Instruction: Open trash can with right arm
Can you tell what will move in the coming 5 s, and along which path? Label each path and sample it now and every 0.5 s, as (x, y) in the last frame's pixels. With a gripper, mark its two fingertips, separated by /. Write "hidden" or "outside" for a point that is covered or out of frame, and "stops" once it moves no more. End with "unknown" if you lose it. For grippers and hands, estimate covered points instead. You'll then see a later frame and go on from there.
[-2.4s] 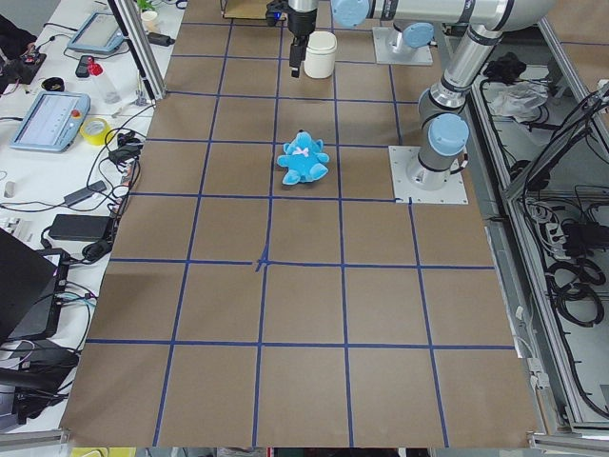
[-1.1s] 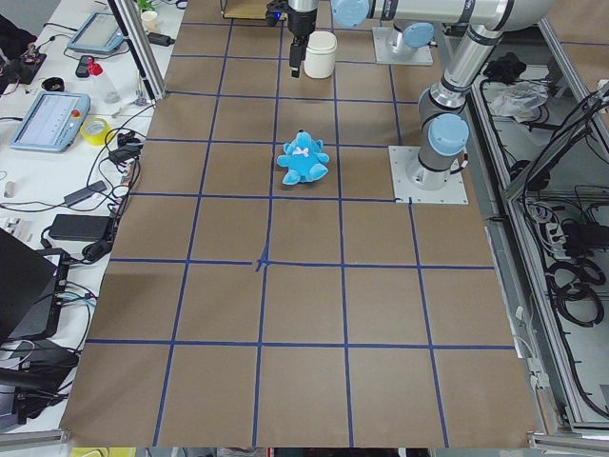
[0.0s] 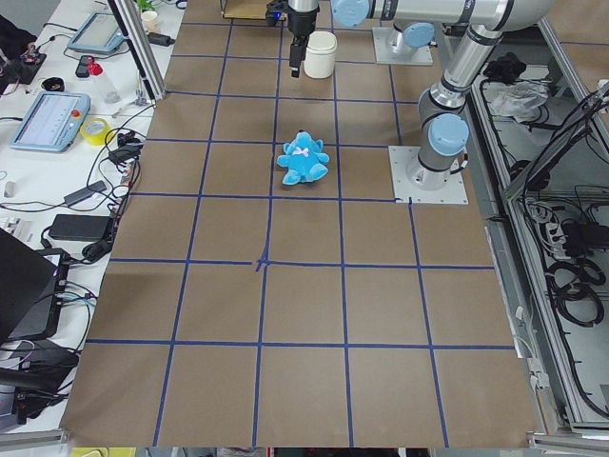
right gripper: (318, 12)/(318, 10) (321, 21)/(321, 19) (324, 28)/(324, 26) (325, 31)/(325, 29) (325, 34)/(325, 33) outside outside outside outside outside outside

